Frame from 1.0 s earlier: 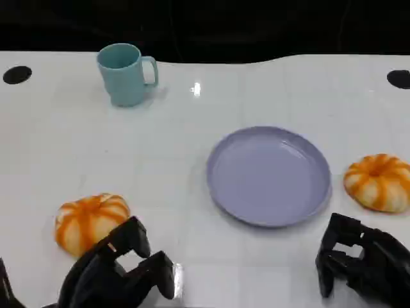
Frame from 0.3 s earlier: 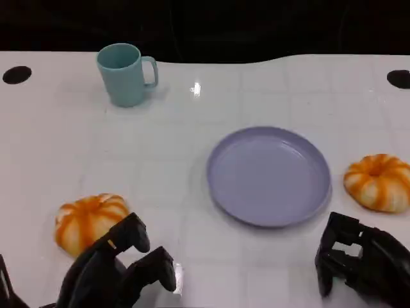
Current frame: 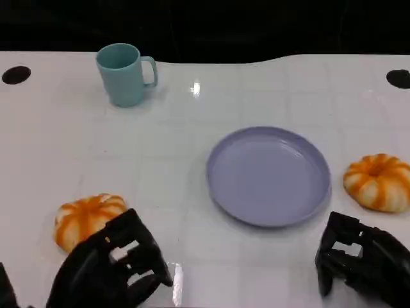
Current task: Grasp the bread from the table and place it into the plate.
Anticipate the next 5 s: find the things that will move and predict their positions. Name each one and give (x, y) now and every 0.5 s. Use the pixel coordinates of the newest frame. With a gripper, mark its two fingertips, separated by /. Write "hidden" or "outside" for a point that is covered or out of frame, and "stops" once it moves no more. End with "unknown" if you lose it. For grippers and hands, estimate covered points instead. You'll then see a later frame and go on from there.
orange striped bread roll: (92, 225) (92, 225) (92, 225) (92, 225) (93, 223) (95, 221) (96, 219) (98, 216) (107, 199) (133, 163) (180, 136)
left gripper: (158, 278)/(170, 284) (161, 272)/(175, 214) (112, 264)/(138, 188) (91, 259)/(124, 182) (88, 250)/(117, 188) (90, 244)/(114, 190) (92, 242)/(114, 192) (96, 239)/(114, 192) (109, 223)/(121, 175) (138, 189)/(145, 140) (183, 162)/(194, 113)

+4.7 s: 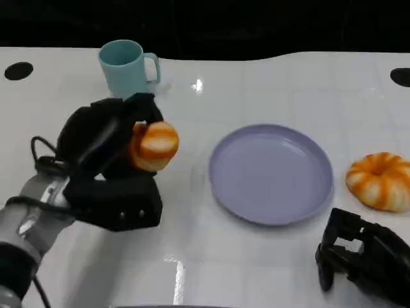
orange striped bread roll: (147, 146) (201, 130) (243, 127) (257, 149) (259, 170) (262, 180) stops
left gripper: (152, 173)/(159, 123) (204, 156)/(218, 106) (244, 153)/(263, 103) (257, 174)/(278, 123) (254, 193)/(281, 137) (250, 190)/(280, 134) (251, 169)/(275, 104) (226, 157)/(255, 111) (206, 214)/(215, 176) (192, 264)/(183, 229) (182, 282)/(167, 247)

